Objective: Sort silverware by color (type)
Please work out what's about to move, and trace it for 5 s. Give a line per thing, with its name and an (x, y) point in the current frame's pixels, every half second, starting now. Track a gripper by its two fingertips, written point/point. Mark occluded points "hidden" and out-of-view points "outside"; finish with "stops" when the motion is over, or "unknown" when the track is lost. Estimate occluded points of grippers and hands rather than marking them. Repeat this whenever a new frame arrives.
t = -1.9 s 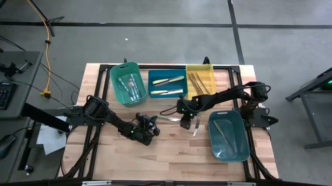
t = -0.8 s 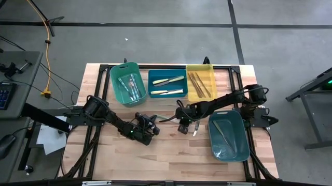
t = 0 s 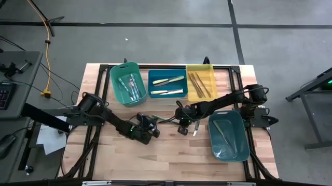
green-handled knife: (167, 119) (168, 120) (168, 120) (167, 120) (167, 120) (167, 121) (167, 122) (166, 123) (167, 115) (169, 97) (160, 90)
robot's left gripper: (157, 119)/(157, 119) (158, 114)/(158, 114) (143, 104)/(143, 104) (143, 104)/(143, 104) (143, 104)/(143, 104) (143, 104)/(143, 104) (143, 104)/(143, 104) (142, 103)/(142, 103) (140, 103)/(140, 103) (140, 103)/(140, 103) (145, 110)/(145, 110)
robot's right gripper: (181, 125)/(181, 125) (183, 125)/(183, 125) (182, 125)/(182, 124) (182, 125)/(182, 125) (182, 125)/(182, 124) (182, 126)/(183, 124) (183, 125)/(183, 125) (182, 126)/(182, 126) (182, 122)/(182, 122) (186, 103)/(186, 103) (176, 98)/(176, 98)

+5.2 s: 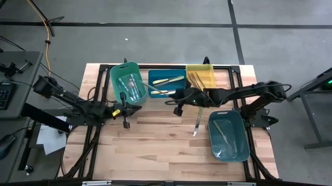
green-handled knife: (155, 89) (160, 96) (161, 97) (178, 112) (211, 130) (224, 136) stops
robot's right gripper: (170, 96)/(170, 96) (167, 102)/(167, 102) (168, 103)/(168, 103) (188, 116)/(188, 116) (228, 137)/(228, 137) (243, 143)/(243, 143) (235, 145)/(235, 145) (234, 146)/(234, 146) (233, 149)/(236, 146) (214, 124)/(217, 121) (209, 102)/(210, 102)

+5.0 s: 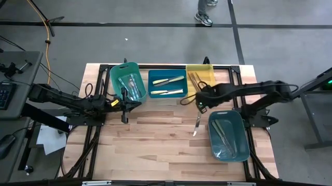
green-handled knife: (198, 120) (198, 120) (198, 120) (198, 121) (196, 123) (194, 126) (189, 128) (184, 129) (175, 129) (166, 128) (166, 128)
robot's left gripper: (142, 103)/(142, 103) (142, 103)/(142, 103) (142, 103)/(142, 103) (142, 104)/(142, 104) (142, 104)/(142, 104) (142, 104)/(142, 104) (142, 104)/(142, 104) (142, 104)/(142, 104) (142, 104)/(142, 104) (142, 104)/(142, 104) (148, 118)/(148, 118)
robot's right gripper: (209, 102)/(210, 102) (206, 106)/(206, 106) (204, 109)/(204, 109) (204, 108)/(204, 108) (194, 112)/(194, 112) (184, 122)/(184, 122) (184, 124)/(184, 124) (197, 129)/(197, 129) (180, 130)/(180, 130) (174, 127)/(174, 127) (174, 127)/(174, 127)

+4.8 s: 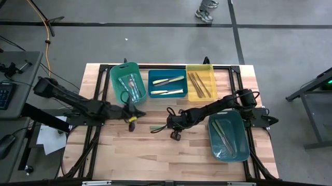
robot's left gripper: (146, 113)/(146, 113) (151, 125)/(151, 125) (151, 128)/(151, 128) (150, 127)/(150, 127) (150, 128)/(150, 128) (150, 129)/(150, 129) (149, 129)/(149, 129) (150, 129)/(150, 129) (150, 129)/(150, 129) (151, 126)/(151, 126) (151, 125)/(151, 125)
robot's right gripper: (174, 127)/(174, 127) (174, 127)/(174, 127) (174, 127)/(174, 127) (173, 127)/(173, 127) (173, 122)/(173, 121) (173, 122)/(174, 118) (173, 122)/(174, 118) (175, 129)/(176, 125) stops

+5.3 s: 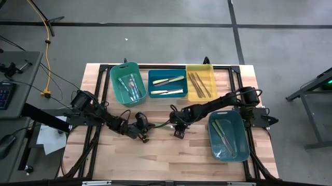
green-handled knife: (167, 126) (168, 123) (168, 116) (168, 110) (161, 91) (161, 91) (161, 92) (160, 93) (171, 100) (213, 127) (228, 134)
robot's left gripper: (152, 126)/(152, 126) (152, 125)/(152, 125) (151, 122)/(151, 122) (140, 106)/(140, 106) (142, 101)/(142, 101) stops
robot's right gripper: (177, 129)/(178, 126) (179, 128)/(179, 128) (181, 124)/(181, 124) (173, 116)/(173, 116) (163, 96)/(163, 96) (163, 97)/(163, 97) (163, 97)/(163, 97) (163, 98)/(163, 98) (178, 107)/(178, 107) (222, 132)/(222, 132) (240, 143)/(240, 143)

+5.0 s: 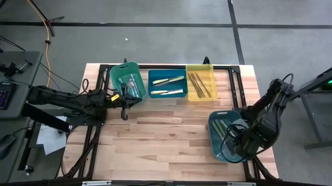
green-handled knife: (228, 134) (223, 135) (220, 135) stops
robot's left gripper: (142, 99)/(142, 99) (142, 99)/(142, 99) (142, 99)/(142, 99) (142, 99)/(142, 99) (142, 99)/(142, 99) (142, 97)/(142, 97) (142, 98)/(142, 98) (142, 99)/(142, 99) (142, 102)/(142, 102) (135, 99)/(135, 99) (128, 108)/(128, 108)
robot's right gripper: (240, 143)/(240, 143) (230, 148)/(230, 148) (227, 147)/(227, 147) (226, 148)/(228, 147) (227, 154)/(232, 150) (213, 143)/(217, 138) (198, 103)/(202, 98) (178, 101)/(179, 98) (169, 100)/(169, 99) (168, 102)/(168, 102) (168, 102)/(168, 102)

